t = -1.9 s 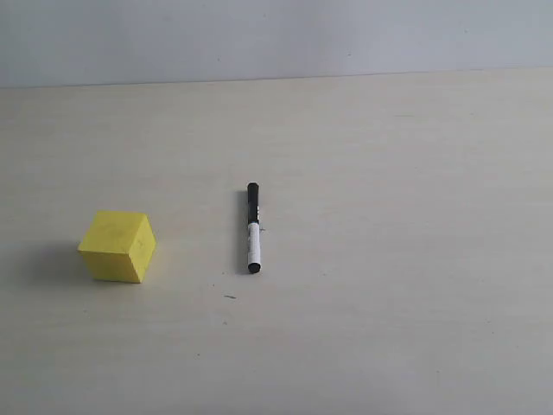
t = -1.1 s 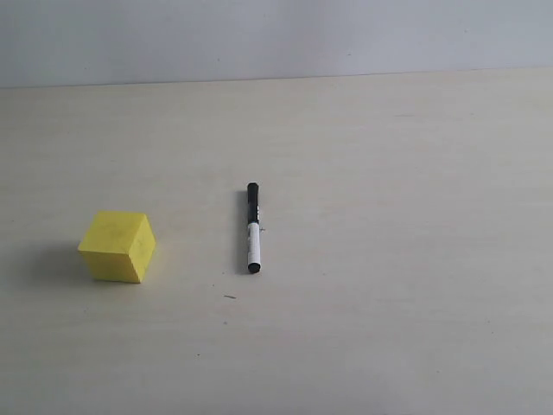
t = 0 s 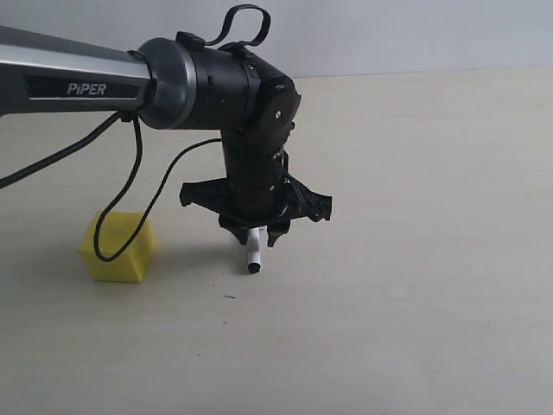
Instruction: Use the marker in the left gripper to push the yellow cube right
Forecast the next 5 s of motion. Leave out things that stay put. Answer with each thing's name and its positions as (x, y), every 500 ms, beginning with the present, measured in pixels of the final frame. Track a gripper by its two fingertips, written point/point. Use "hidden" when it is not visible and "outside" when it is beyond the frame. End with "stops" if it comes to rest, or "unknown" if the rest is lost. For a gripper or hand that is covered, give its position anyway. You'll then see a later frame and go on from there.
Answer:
black and white marker: (253, 227) (253, 227) (253, 227) (261, 182) (141, 113) hidden (2, 233) (6, 265) (51, 256) (123, 255) (138, 253)
yellow cube: (118, 246) (118, 246) (118, 246) (118, 246) (118, 246) (118, 246) (118, 246) (119, 247) (145, 247) (217, 248) (241, 248)
robot's left gripper: (246, 241)/(274, 244) (241, 247)/(269, 251) (241, 247)/(269, 251) (252, 223)/(267, 228) (55, 136)/(75, 146) outside outside outside (47, 259)/(42, 276) (98, 249)/(94, 266) (124, 231)/(122, 248)

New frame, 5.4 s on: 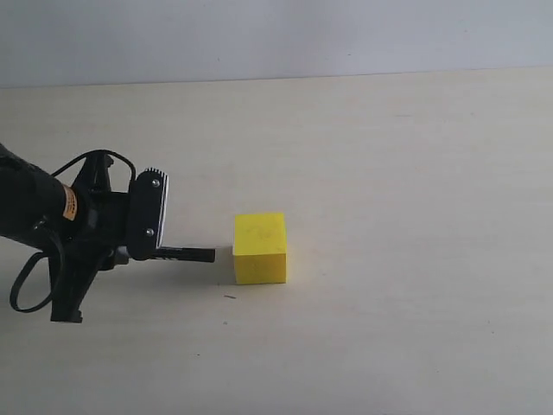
black and white marker: (150, 252) (129, 251) (128, 251) (178, 255) (212, 259) (259, 263) (305, 262) (320, 261) (313, 272) (300, 251) (253, 206)
yellow cube: (260, 248) (260, 248) (260, 248) (301, 250) (343, 252) (373, 255) (403, 259) (429, 262) (436, 264) (441, 265) (441, 265)
robot's left gripper: (126, 245)/(123, 262) (118, 248)/(115, 265) (94, 247)/(92, 264) (199, 247)/(196, 264) (237, 249)/(235, 266) (261, 257)/(259, 274) (236, 260)/(235, 276) (296, 261)/(296, 277) (314, 274)/(313, 292) (287, 264)/(289, 280) (213, 198)/(223, 211)

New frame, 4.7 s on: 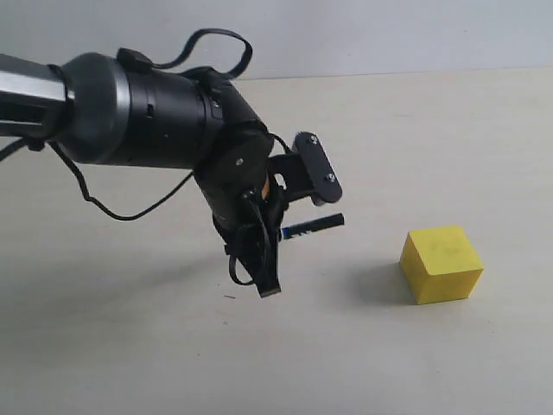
black and white marker: (283, 233) (233, 187) (207, 164) (193, 161) (200, 169) (225, 182) (250, 195) (256, 207) (258, 220) stops
robot's left gripper: (255, 237)/(260, 253) (198, 187)/(210, 198) (195, 188)/(212, 191) (183, 188)/(200, 190) (177, 174)/(196, 177) (208, 179)/(226, 179) (246, 215)/(262, 215) (249, 242)/(265, 241) (253, 243)/(269, 242) (246, 243)/(279, 239) (244, 214)/(289, 215)

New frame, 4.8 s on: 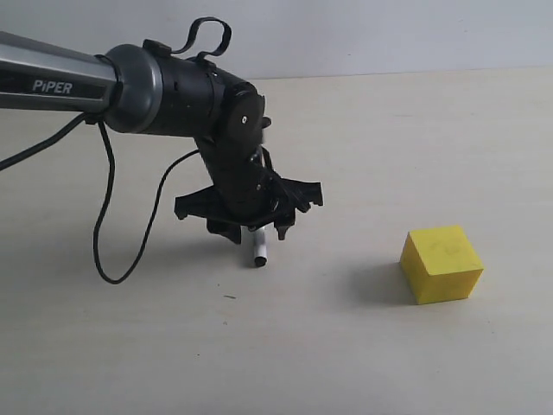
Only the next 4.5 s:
robot's left gripper: (241, 241)/(285, 237) (255, 170)/(262, 171) (206, 143)/(206, 143) (122, 140)/(123, 140) outside outside outside outside outside outside

